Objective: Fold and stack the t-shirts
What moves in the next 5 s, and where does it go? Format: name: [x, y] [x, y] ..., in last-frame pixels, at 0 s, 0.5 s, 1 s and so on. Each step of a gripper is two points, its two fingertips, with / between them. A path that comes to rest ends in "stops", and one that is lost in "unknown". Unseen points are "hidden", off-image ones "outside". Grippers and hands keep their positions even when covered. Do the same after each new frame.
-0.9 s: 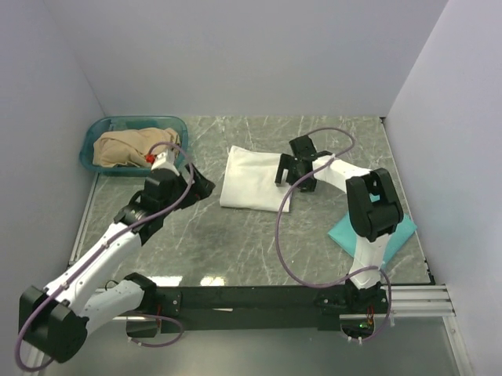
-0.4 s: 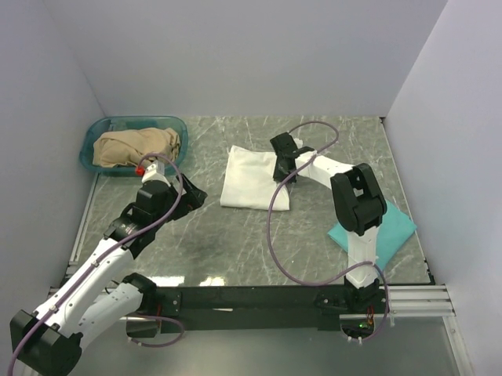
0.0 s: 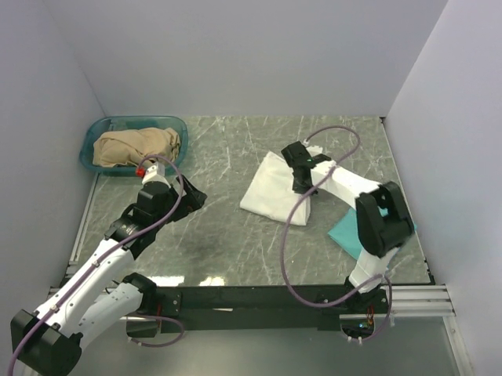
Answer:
folded white t-shirt: [281, 190] [317, 205] [341, 210] [355, 212] [365, 217] [372, 229] [373, 230] [374, 230] [375, 230] stops
robot's left gripper: [183, 206]/[205, 195] [184, 205]/[206, 194] [186, 205]/[207, 194] [187, 204]/[208, 194] [188, 204]/[209, 194] [193, 205]/[214, 196] [193, 206]/[213, 197] [193, 206]/[213, 197] [191, 207]/[212, 198] [188, 208]/[209, 198] [180, 208]/[202, 196]
robot's right gripper: [305, 192]/[307, 193] [340, 201]/[343, 202] [361, 199]/[364, 199] [371, 195]/[374, 196] [389, 196]/[392, 198] [388, 233]/[394, 242] [395, 231]/[408, 255] [394, 211]/[407, 236] [376, 225]/[389, 246] [383, 200]/[396, 223] [354, 186]/[377, 201]

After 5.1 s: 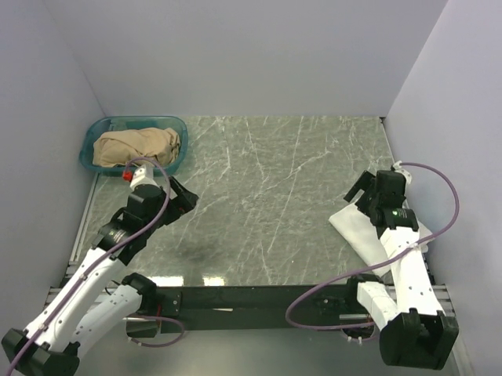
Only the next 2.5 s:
folded white t-shirt: [380, 230] [381, 229] [382, 220] [383, 209] stops
robot's left gripper: [174, 209]/[196, 196] [170, 212]/[192, 197] [172, 212]/[193, 197] [168, 213]/[189, 197] [168, 213]/[190, 198] [160, 204]/[181, 188]
robot's right gripper: [350, 195]/[372, 209] [340, 216]/[358, 234] [345, 195]/[357, 216] [361, 180]/[366, 203] [365, 181]/[377, 202] [354, 163]/[376, 176]

